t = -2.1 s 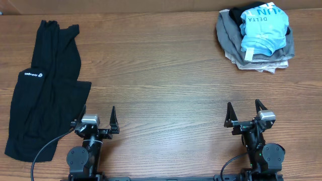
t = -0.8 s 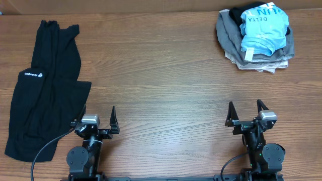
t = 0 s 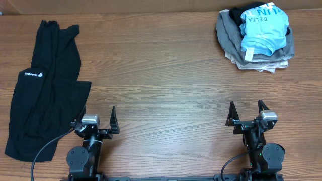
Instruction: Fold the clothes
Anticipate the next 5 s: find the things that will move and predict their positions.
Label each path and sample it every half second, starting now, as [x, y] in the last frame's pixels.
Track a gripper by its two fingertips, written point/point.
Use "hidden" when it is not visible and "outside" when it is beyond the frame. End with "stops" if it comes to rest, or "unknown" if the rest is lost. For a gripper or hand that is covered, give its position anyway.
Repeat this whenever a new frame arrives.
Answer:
black t-shirt with white logo: [46, 95] [46, 95] [46, 95] [46, 95] [46, 95] [46, 95] [46, 95] [46, 95] [46, 95] [51, 92] [64, 84]
robot's left gripper: [85, 106]/[113, 106] [85, 105]/[113, 106] [84, 104]/[112, 105] [82, 103]/[110, 103] [83, 91]/[112, 93] [88, 67]/[116, 70] [97, 59]/[122, 63] [74, 77]/[96, 75] [77, 91]/[95, 89] [84, 85]/[88, 85] [117, 78]/[117, 78]
robot's right gripper: [232, 102]/[259, 101] [232, 102]/[259, 101] [233, 101]/[260, 100] [235, 100]/[264, 98] [237, 101]/[266, 98] [234, 92]/[262, 88] [222, 63]/[246, 61] [210, 65]/[225, 64] [209, 67]/[224, 66] [211, 69]/[223, 68] [213, 69]/[221, 68]

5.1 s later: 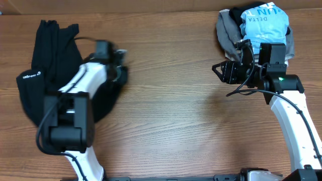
black t-shirt with white logo: [65, 83] [108, 78] [128, 76] [128, 76] [128, 76] [128, 76] [136, 75] [151, 74] [158, 73] [138, 76] [134, 76]
robot's left gripper: [127, 76]/[127, 76] [177, 47]/[187, 53] [139, 21]/[161, 27] [94, 18]/[118, 19] [93, 19]/[117, 21] [92, 19]/[116, 22] [84, 21]/[110, 24] [90, 37]/[111, 40] [90, 45]/[101, 45] [58, 57]/[60, 56] [53, 55]/[75, 50]
robot's right gripper: [213, 68]/[221, 68] [223, 65]/[231, 67] [215, 71]/[224, 74] [177, 85]/[189, 84] [175, 93]/[184, 92] [178, 90]/[182, 89] [199, 80]/[199, 80] [204, 54]/[217, 56] [188, 59]/[201, 60] [188, 81]/[198, 82] [175, 103]/[187, 103]

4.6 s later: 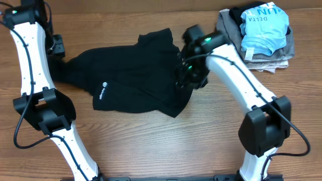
black t-shirt with white logo: [134, 76] [134, 76] [134, 76] [134, 76] [135, 76] [147, 71] [164, 65] [165, 64] [165, 64] [166, 64] [164, 67]
robot's left gripper: [48, 60]/[59, 58] [57, 54]/[78, 48] [62, 48]/[83, 43] [70, 42]/[93, 39] [70, 41]/[93, 38] [70, 40]/[93, 37] [69, 37]/[92, 34] [63, 37]/[87, 34] [60, 38]/[84, 35] [63, 42]/[83, 38] [72, 60]/[86, 57]
robot's right gripper: [178, 87]/[190, 87] [177, 103]/[187, 103] [207, 82]/[215, 84] [182, 86]/[194, 87] [181, 90]/[191, 90] [201, 76]/[201, 76] [208, 45]/[219, 46] [150, 88]/[167, 80] [147, 106]/[164, 92] [173, 96]/[174, 96] [207, 75]/[207, 75]

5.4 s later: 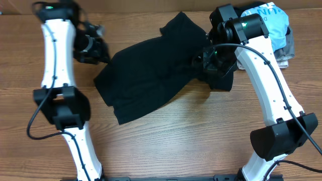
black t-shirt with white logo: [162, 68] [162, 68] [162, 68] [162, 68] [162, 68] [162, 68] [162, 68] [162, 68] [160, 64] [155, 56] [155, 55]
robot's left gripper: [102, 63]/[114, 63] [128, 85]/[140, 89] [131, 98]/[141, 101] [127, 103]/[137, 107] [117, 98]/[133, 101] [120, 111]/[134, 116] [124, 118]/[134, 122] [127, 117]/[131, 119] [122, 85]/[122, 85] [71, 23]/[72, 23] [71, 36]/[72, 36]
robot's right gripper: [208, 71]/[209, 71] [210, 63]/[212, 63] [208, 60]/[209, 60] [208, 60]/[210, 60] [208, 61]/[210, 61] [208, 60]/[210, 60] [208, 60]/[210, 61] [208, 61]/[210, 61] [210, 60]/[210, 60] [227, 51]/[228, 51] [215, 76]/[218, 77]

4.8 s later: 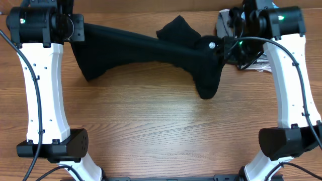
black t-shirt with white logo: [152, 51] [158, 61] [160, 68] [158, 71] [158, 71] [158, 71] [158, 71] [155, 63] [150, 54] [143, 61] [137, 67]
robot's left gripper: [67, 31]/[67, 31] [75, 42]/[75, 42] [88, 62]/[88, 62] [88, 60]/[88, 60] [88, 58]/[88, 58] [88, 57]/[88, 57] [87, 56]/[87, 56] [81, 42]/[81, 42] [66, 24]/[66, 24] [21, 3]/[21, 3] [2, 6]/[2, 6]
robot's right gripper: [221, 64]/[222, 64] [204, 96]/[211, 97] [189, 107]/[204, 107] [184, 93]/[199, 90] [188, 99]/[203, 95] [195, 102]/[198, 102] [195, 95]/[195, 95] [213, 79]/[213, 79] [231, 68]/[231, 68] [279, 51]/[279, 51] [292, 42]/[292, 42]

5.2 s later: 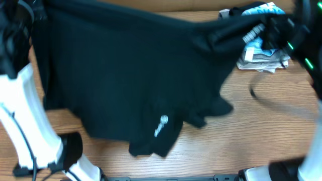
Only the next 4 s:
black t-shirt with white logo: [134, 69] [141, 26] [144, 26] [144, 53] [146, 67] [148, 79] [148, 83] [146, 84] [144, 84]
robot's left gripper: outside outside [53, 28]/[54, 28] [70, 59]/[71, 59] [74, 91]/[74, 91] [85, 125]/[85, 125] [80, 126]/[81, 126] [85, 122]/[85, 122] [80, 118]/[80, 118]
robot's right gripper: [266, 13]/[266, 13] outside [232, 15]/[232, 15] [224, 54]/[224, 54] [219, 88]/[219, 88] [218, 113]/[219, 113] [222, 106]/[222, 106] [207, 83]/[207, 83] [201, 68]/[201, 68]

